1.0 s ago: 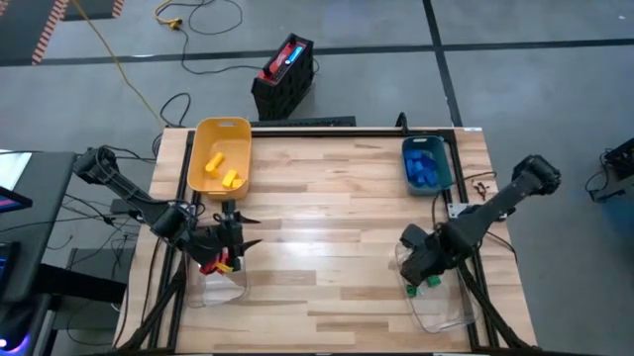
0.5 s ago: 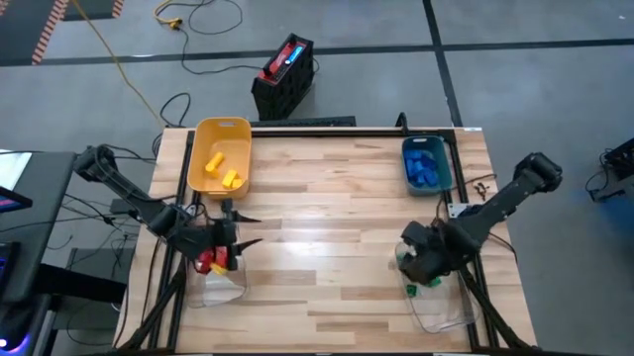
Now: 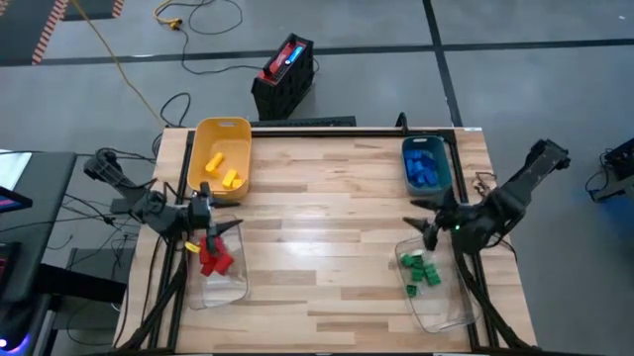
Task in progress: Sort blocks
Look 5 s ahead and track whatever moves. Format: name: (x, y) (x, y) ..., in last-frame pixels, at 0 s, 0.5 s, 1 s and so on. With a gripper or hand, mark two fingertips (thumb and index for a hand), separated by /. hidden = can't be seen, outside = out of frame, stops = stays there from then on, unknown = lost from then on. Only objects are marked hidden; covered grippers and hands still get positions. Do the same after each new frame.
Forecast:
robot's left gripper: (242, 205)/(244, 220) (231, 200)/(232, 211) (233, 198)/(233, 202) (241, 203)/(241, 204) (243, 205)/(243, 205) (247, 218)/(247, 218) stops
robot's right gripper: (402, 219)/(410, 203) (413, 205)/(415, 189) (419, 198)/(419, 182) (405, 194)/(405, 186) (403, 189)/(403, 186) (403, 196)/(403, 196) (398, 188)/(399, 187) stops

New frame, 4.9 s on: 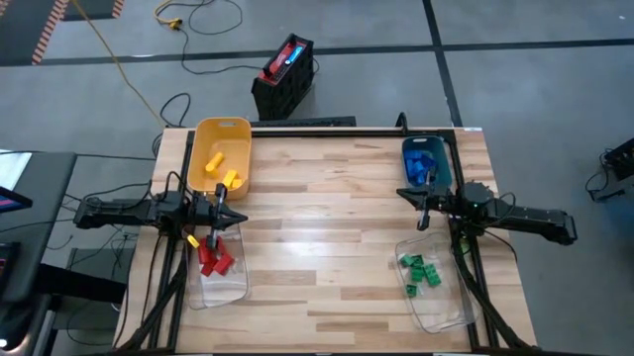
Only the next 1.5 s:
human hand: outside (0, 344)/(12, 333) (0, 324)/(13, 316) (0, 318)/(13, 311)

